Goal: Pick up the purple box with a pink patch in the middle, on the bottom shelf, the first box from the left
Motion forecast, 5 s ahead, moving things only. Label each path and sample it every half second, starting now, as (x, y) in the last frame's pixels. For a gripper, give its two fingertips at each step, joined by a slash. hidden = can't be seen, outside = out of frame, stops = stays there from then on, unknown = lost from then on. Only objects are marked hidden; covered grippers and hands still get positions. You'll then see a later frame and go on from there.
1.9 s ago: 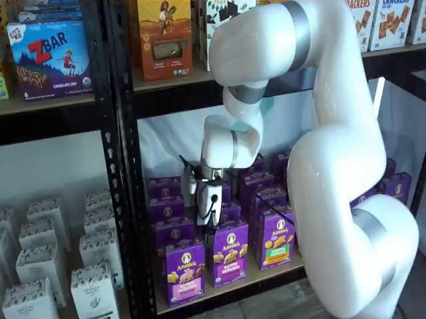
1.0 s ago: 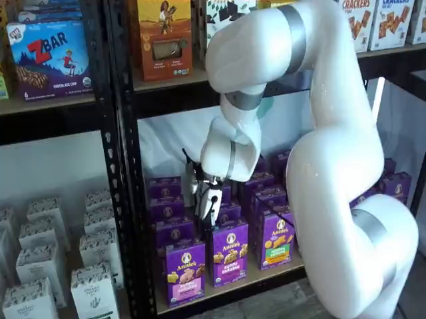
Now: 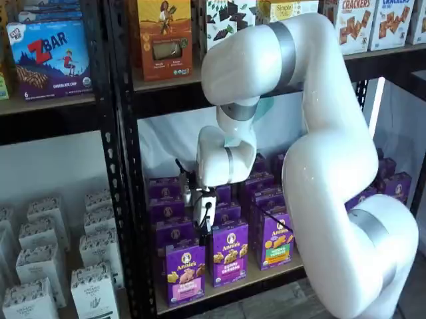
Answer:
robot gripper: (202, 246)/(198, 234) (202, 246)/(197, 234) (202, 247)/(197, 235) (202, 248)/(197, 236) (201, 251)/(196, 239) (200, 256)/(195, 243) (197, 259)/(193, 246) stops

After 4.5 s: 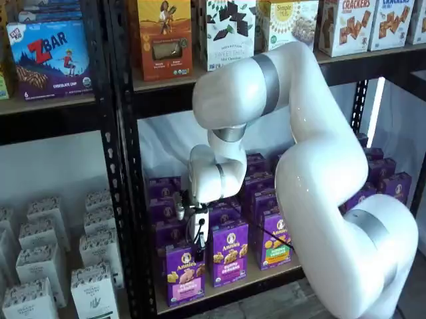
robot gripper: (198, 261)/(194, 247) (197, 262)/(193, 249) (196, 264)/(191, 250) (197, 263)/(192, 250) (197, 263)/(193, 250) (196, 264)/(192, 251) (194, 265)/(190, 252) (193, 266)/(189, 253) (192, 266)/(188, 254) stops

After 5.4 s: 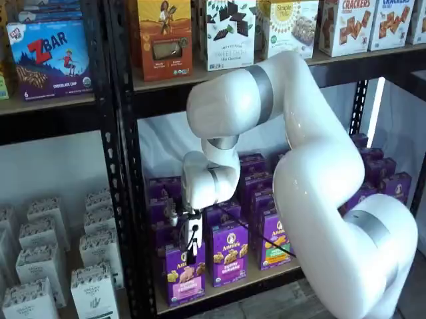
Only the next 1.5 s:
purple box with pink patch: (185, 272) (186, 273) (189, 277) (200, 282)
robot gripper: (191, 263)/(188, 257) (192, 265)/(189, 258) (194, 267)/(192, 261) (207, 270)/(204, 263)

